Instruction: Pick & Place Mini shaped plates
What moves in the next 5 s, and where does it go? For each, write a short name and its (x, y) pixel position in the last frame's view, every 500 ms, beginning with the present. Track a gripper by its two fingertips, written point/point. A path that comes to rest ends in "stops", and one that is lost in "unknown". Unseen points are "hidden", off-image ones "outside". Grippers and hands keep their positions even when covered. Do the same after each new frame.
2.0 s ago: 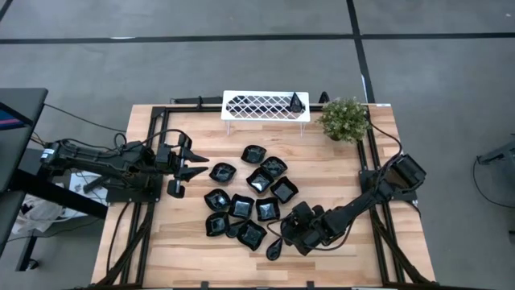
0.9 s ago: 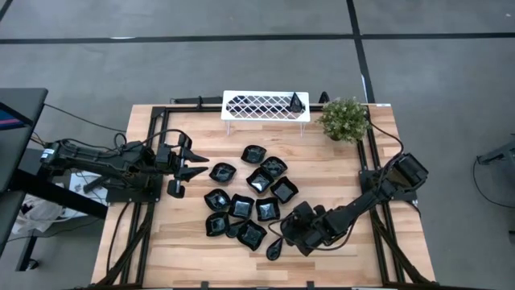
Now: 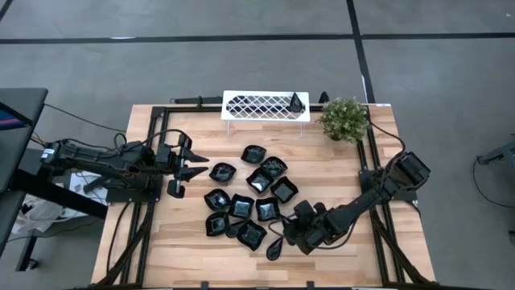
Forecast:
black teardrop mini plate: (288, 223) (288, 223) (288, 223) (288, 224) (288, 224) (288, 224) (290, 220) (294, 187) (294, 156) (294, 126) (295, 100)
robot's right gripper: (293, 221)/(293, 221) (291, 222)/(294, 219) (290, 222)/(294, 217) (289, 223)/(294, 218) (291, 222)/(292, 220) (292, 221)/(292, 221) (296, 219)/(296, 219) (298, 174)/(298, 174) (296, 123)/(296, 123) (302, 98)/(302, 98) (299, 98)/(299, 98)

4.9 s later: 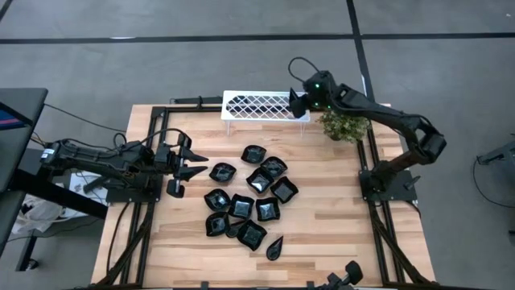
robot's left gripper: (208, 160)/(207, 167) (208, 160)/(207, 167) (208, 160)/(207, 167) (208, 160)/(207, 167) (208, 160)/(207, 167) (204, 146)/(204, 153) (242, 155)/(242, 161) (244, 173)/(244, 179) (245, 180)/(245, 185) (257, 197)/(257, 201) (257, 200)/(257, 205)
robot's right gripper: (298, 98)/(298, 98) (299, 98)/(299, 98) (301, 99)/(301, 98) (299, 99)/(302, 97) (299, 97)/(302, 94) (290, 158)/(292, 154) (292, 190)/(292, 185) (293, 211)/(292, 206) (291, 217)/(289, 212) (289, 224)/(288, 219) (290, 240)/(289, 235)

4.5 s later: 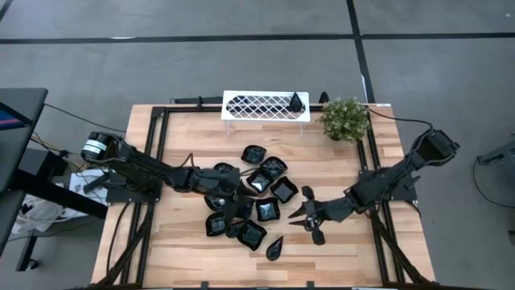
robot's left gripper: (257, 197)/(257, 201) (257, 200)/(257, 205) (257, 194)/(257, 200) (257, 192)/(257, 197) (241, 194)/(241, 199) (227, 207)/(226, 213) (219, 217)/(218, 223) stops
robot's right gripper: (289, 224)/(288, 219) (290, 240)/(289, 235) (293, 255)/(292, 250) (290, 260)/(288, 255) (288, 261)/(288, 256) (293, 249)/(294, 245) (281, 254)/(283, 251) (281, 253)/(284, 249) (277, 249)/(283, 242) (281, 245)/(283, 242) (280, 244)/(281, 244)

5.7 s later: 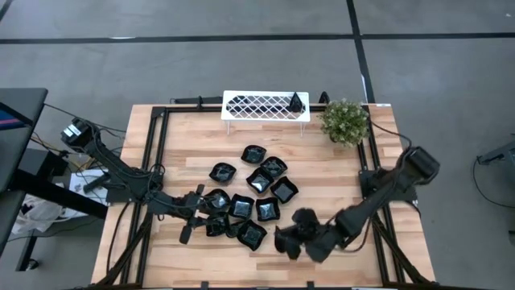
black teardrop mini plate: (280, 240) (288, 180) (297, 120) (293, 102) stops
robot's left gripper: (220, 217)/(218, 222) (220, 216)/(219, 222) (222, 211)/(221, 216) (230, 190)/(230, 195) (232, 184)/(232, 190) (232, 185)/(232, 190) (232, 185)/(232, 190) (232, 185)/(232, 190) (232, 185)/(232, 190) (229, 197)/(228, 202) (221, 199)/(222, 203)
robot's right gripper: (280, 227)/(281, 227) (284, 155)/(284, 155) (301, 101)/(301, 101) (296, 91)/(296, 91) (294, 88)/(294, 88) (298, 90)/(298, 90) (297, 93)/(297, 93) (296, 95)/(298, 94) (296, 87)/(299, 85) (282, 117)/(283, 114) (283, 168)/(284, 164)

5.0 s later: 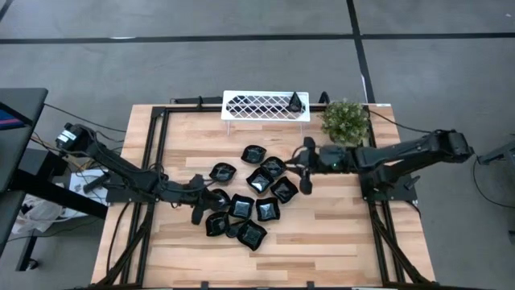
robot's left gripper: (221, 199)/(222, 203) (225, 206)/(225, 210) (222, 217)/(220, 222) (213, 226)/(211, 232) (208, 217)/(206, 222) (208, 214)/(206, 219) stops
robot's right gripper: (283, 168)/(284, 164) (277, 194)/(277, 189) (259, 228)/(259, 223) (241, 243)/(240, 238) (231, 253)/(229, 249) (230, 246)/(229, 242) (230, 236)/(229, 232) (229, 236)/(228, 232) (234, 231)/(232, 227) (237, 224)/(236, 219) (243, 216)/(243, 212)

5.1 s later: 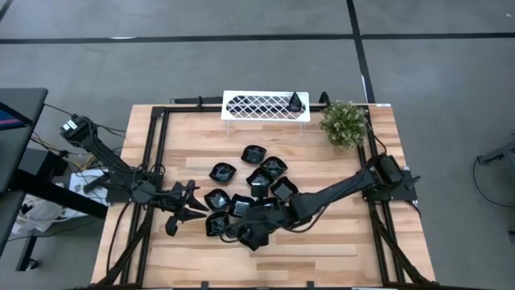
robot's left gripper: (208, 211)/(206, 216) (210, 205)/(208, 210) (210, 206)/(209, 211) (210, 206)/(209, 211) (209, 207)/(207, 212) (197, 206)/(194, 211) (193, 210)/(190, 215) (201, 199)/(200, 205) (204, 204)/(202, 208) (204, 198)/(203, 203) (204, 199)/(203, 204)
robot's right gripper: (243, 216)/(243, 212) (248, 246)/(248, 241) (255, 242)/(255, 237) (251, 240)/(251, 235) (240, 236)/(240, 231) (245, 223)/(246, 218) (259, 214)/(259, 210) (245, 231)/(245, 227) (234, 232)/(233, 228) (234, 225)/(234, 221) (235, 226)/(234, 222)

